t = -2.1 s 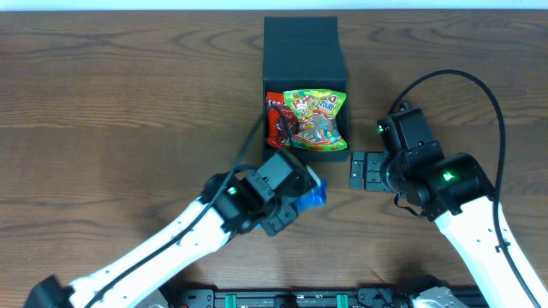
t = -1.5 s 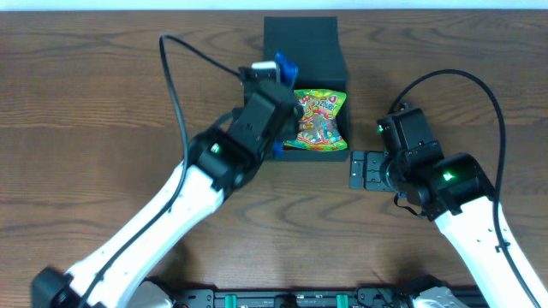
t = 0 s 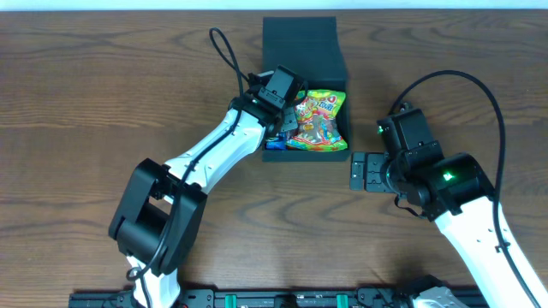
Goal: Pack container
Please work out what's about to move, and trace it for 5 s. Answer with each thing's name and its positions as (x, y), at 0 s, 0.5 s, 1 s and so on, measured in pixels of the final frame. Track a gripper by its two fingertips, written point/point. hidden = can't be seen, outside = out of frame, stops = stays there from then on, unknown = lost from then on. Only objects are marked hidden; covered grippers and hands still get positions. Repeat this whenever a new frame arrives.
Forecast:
robot's left gripper: (269, 120)/(281, 117) (262, 120)/(299, 112) (267, 78)/(306, 72) (270, 89)/(306, 83) (272, 90)/(309, 84) (314, 98)/(350, 102) (323, 112)/(359, 119) (327, 118)/(360, 125) (339, 108)/(371, 116) (325, 93)/(356, 98) (323, 105)/(353, 108)

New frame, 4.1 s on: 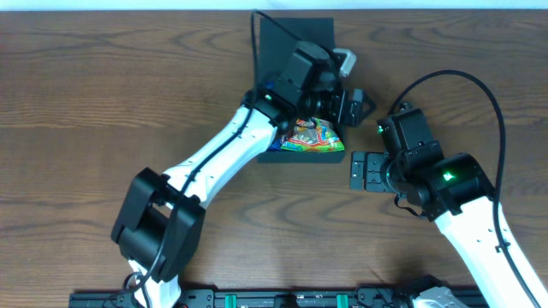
robot's left gripper: (339, 99)/(372, 107) (324, 98)/(355, 102) (323, 107)/(353, 111) (323, 112)/(352, 115) (327, 115)/(356, 121) (326, 107)/(355, 113) (247, 88)/(286, 92) (189, 115)/(235, 125) stops
robot's right gripper: (354, 168)/(402, 170) (354, 167)/(402, 169) (354, 167)/(402, 169) (355, 165)/(402, 167) (355, 165)/(402, 167) (354, 163)/(402, 165) (363, 160)/(412, 162) (415, 133)/(458, 152) (400, 116)/(438, 129) (396, 114)/(431, 125) (392, 120)/(425, 131)

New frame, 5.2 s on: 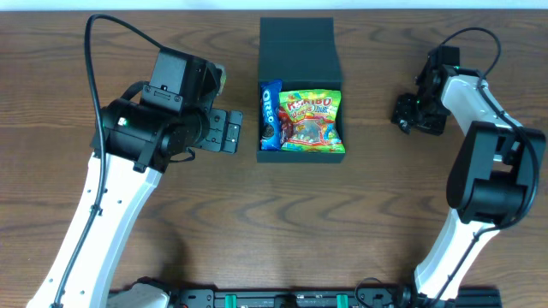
small black wrapped candy bar: (404, 118) (404, 118) (402, 115) (372, 86) hidden hidden (286, 123) stops
robot's left gripper: (188, 118)/(235, 128) (188, 118)/(234, 128) (187, 119)/(234, 130) (186, 123)/(232, 134) (178, 127)/(225, 137) (176, 130)/(223, 140) (176, 128)/(223, 138) (189, 83)/(232, 86) (229, 56)/(258, 47) (243, 68)/(269, 57) (271, 64)/(294, 58)
robot's right gripper: (396, 121)/(421, 129) (405, 121)/(412, 123) (403, 122)/(405, 123) (370, 93)/(372, 93) (291, 120)/(292, 120) (289, 128)/(290, 129) (264, 122)/(303, 131) (313, 110)/(364, 114) (342, 152)/(393, 155) (340, 158)/(389, 162) (339, 156)/(388, 160)

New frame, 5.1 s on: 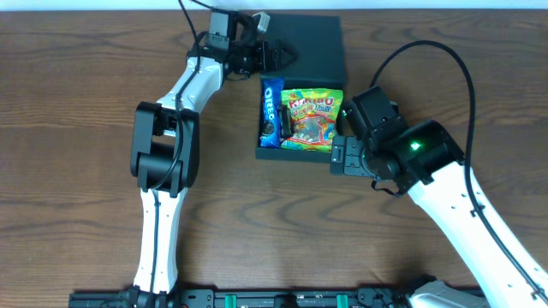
dark green box with hinged lid: (301, 88) (305, 85) (308, 82) (303, 106) (300, 121) stops
robot's left gripper: (272, 60)/(295, 56) (281, 41)/(300, 47) (275, 39)/(296, 53) (273, 60)/(293, 79) (228, 87)/(260, 108) (191, 135)/(230, 154) (226, 181)/(262, 202) (225, 174)/(263, 193) (237, 165)/(272, 182) (249, 156)/(281, 171) (248, 140)/(281, 155)
robot's right gripper: (339, 156)/(388, 160) (340, 153)/(389, 157) (339, 149)/(388, 154) (339, 147)/(388, 152) (334, 138)/(383, 142) (301, 126)/(344, 126) stops

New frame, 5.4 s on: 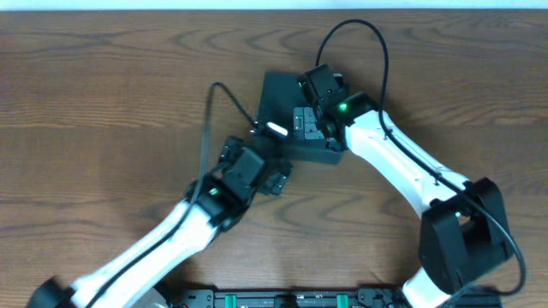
dark green box with hinged lid: (301, 118) (301, 118) (301, 118) (297, 117) (291, 117) (285, 116) (278, 115) (277, 115) (269, 118) stops
robot's left gripper: (243, 142)/(280, 160) (178, 116)/(222, 118) (196, 118)/(234, 121) (206, 119)/(242, 122) (211, 121)/(247, 125) (200, 125)/(237, 128) (188, 125)/(225, 126) (188, 126)/(225, 127) (182, 112)/(222, 116) (158, 110)/(198, 109) (178, 88)/(214, 89)
robot's right gripper: (304, 124)/(345, 123) (357, 110)/(402, 121) (360, 111)/(398, 125) (351, 107)/(388, 120) (343, 103)/(380, 115) (332, 103)/(370, 115) (324, 104)/(361, 116) (322, 102)/(359, 113) (304, 109)/(344, 116) (317, 115)/(360, 122) (317, 117)/(360, 124)

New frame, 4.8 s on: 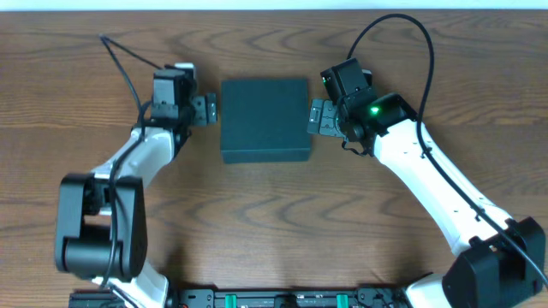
robot's left gripper: (173, 98)/(210, 98) (184, 84)/(219, 85) (190, 83)/(225, 86) (172, 115)/(208, 115) (190, 137)/(226, 139) (177, 136)/(214, 136) (143, 129)/(192, 136) (119, 209)/(174, 218) (124, 238)/(177, 246) stops
robot's right gripper: (317, 117)/(360, 123) (317, 117)/(360, 123) (317, 116)/(361, 122) (324, 118)/(368, 124) (337, 113)/(380, 122) (337, 113)/(380, 121) (362, 132)/(417, 133) (434, 232)/(490, 224) (409, 227)/(459, 215) (403, 234)/(451, 220) (385, 219)/(436, 203)

